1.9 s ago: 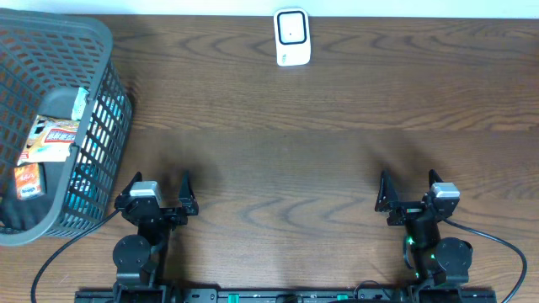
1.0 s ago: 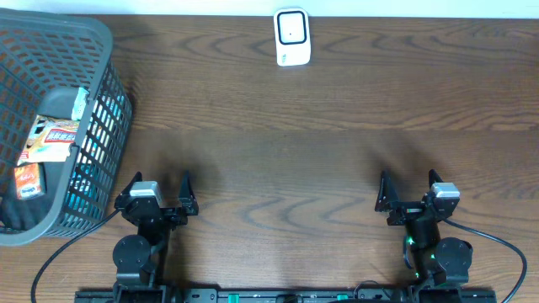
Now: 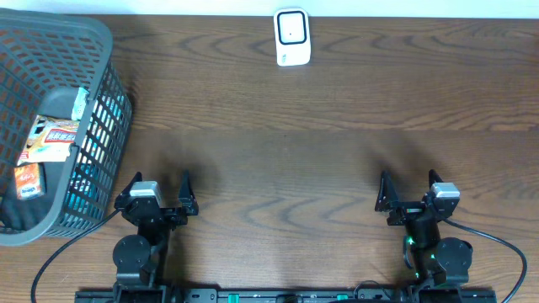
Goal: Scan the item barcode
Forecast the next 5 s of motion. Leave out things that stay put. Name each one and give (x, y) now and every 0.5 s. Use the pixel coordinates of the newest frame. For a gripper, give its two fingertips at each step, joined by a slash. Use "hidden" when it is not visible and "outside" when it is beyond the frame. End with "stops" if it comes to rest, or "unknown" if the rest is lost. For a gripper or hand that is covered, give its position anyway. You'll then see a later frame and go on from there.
robot's left gripper: (141, 173)/(185, 172) (141, 173)/(185, 171) (148, 173)/(191, 174) (136, 165)/(184, 166) (143, 157)/(192, 165) (145, 138)/(195, 146) (49, 80)/(104, 56) outside (19, 168)/(35, 124) (47, 164)/(61, 124) (56, 169)/(69, 131)

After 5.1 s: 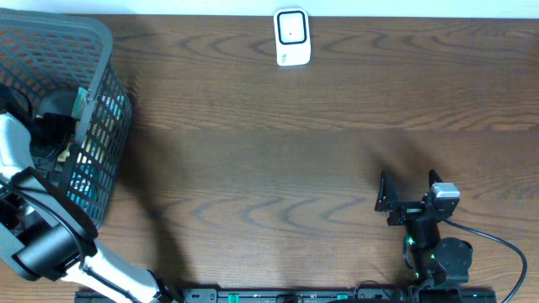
yellow snack bag: (57, 140) (57, 140) (56, 124) (23, 106) (65, 96) (166, 103) (233, 129) (269, 148) (295, 162) stops
robot's left gripper: (59, 170)/(72, 133) (72, 146)/(72, 143) (49, 134)/(50, 131) outside (41, 96)/(42, 93) (168, 96)/(171, 95) (229, 126)/(232, 126) (267, 143)/(270, 144) (288, 152)/(303, 156) (283, 150)/(308, 157) (285, 129)/(286, 129)

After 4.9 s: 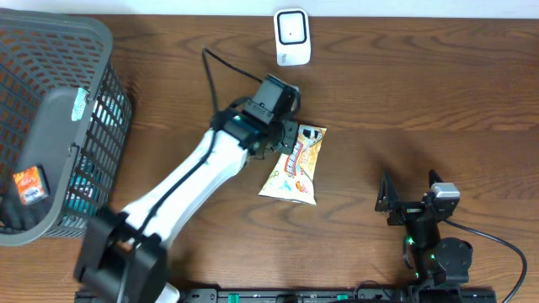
yellow snack bag: (296, 164) (296, 164) (303, 169) (307, 171) (307, 171) (305, 169) (309, 167) stops
robot's left gripper: (286, 132)/(287, 133) (283, 145)/(284, 145) (280, 165)/(281, 165) (265, 140)/(266, 140) (272, 142)/(274, 143) (297, 171)/(298, 171) (304, 170)/(309, 172) (281, 132)/(319, 151) (140, 80)/(197, 78) outside/(26, 112) (12, 188)/(28, 144)

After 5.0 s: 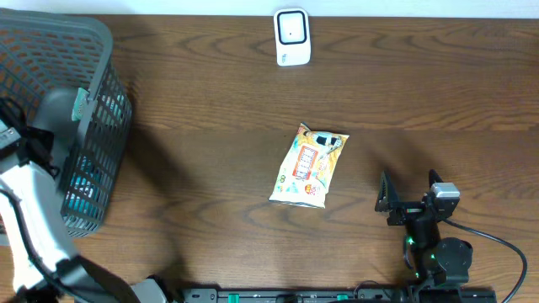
small orange tissue pack: hidden hidden hidden hidden hidden hidden (3, 113) (99, 105) (218, 95) (257, 114) (275, 142)
robot's left gripper: (12, 188)/(28, 144) (36, 208)/(47, 168) (39, 218)/(49, 180) (37, 203)/(43, 179) (35, 189)/(36, 187) (46, 186)/(47, 184) (20, 142)/(21, 140) (76, 94)/(77, 92) (226, 103)/(228, 104) (251, 143)/(253, 143) (267, 163)/(269, 163)

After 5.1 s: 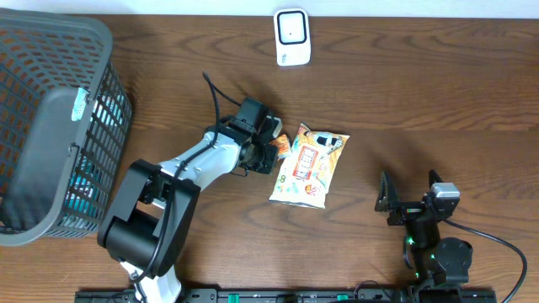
yellow snack bag: (309, 167) (317, 170) stops
robot's left gripper: (271, 163)/(272, 163) (255, 155)/(286, 163) (179, 81)/(230, 79) outside/(27, 84) outside/(18, 88) (18, 164)/(63, 138) (43, 182)/(85, 160) (59, 194)/(98, 174) (65, 191)/(95, 174) (66, 192)/(93, 175) (65, 190)/(91, 172)

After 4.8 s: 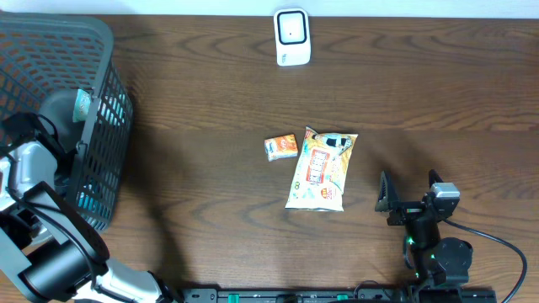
blue mouthwash bottle: (88, 175) (88, 175) (88, 175) (88, 175) (89, 175) (85, 171) (81, 167) stops
robot's left gripper: (65, 191)/(92, 173) (62, 192)/(94, 168) (65, 191)/(97, 166) (69, 186)/(94, 167) (68, 187)/(93, 168) (27, 159)/(55, 138) outside/(25, 112) (27, 152)/(72, 133) (56, 163)/(96, 151) (61, 163)/(100, 153) (67, 155)/(93, 149)

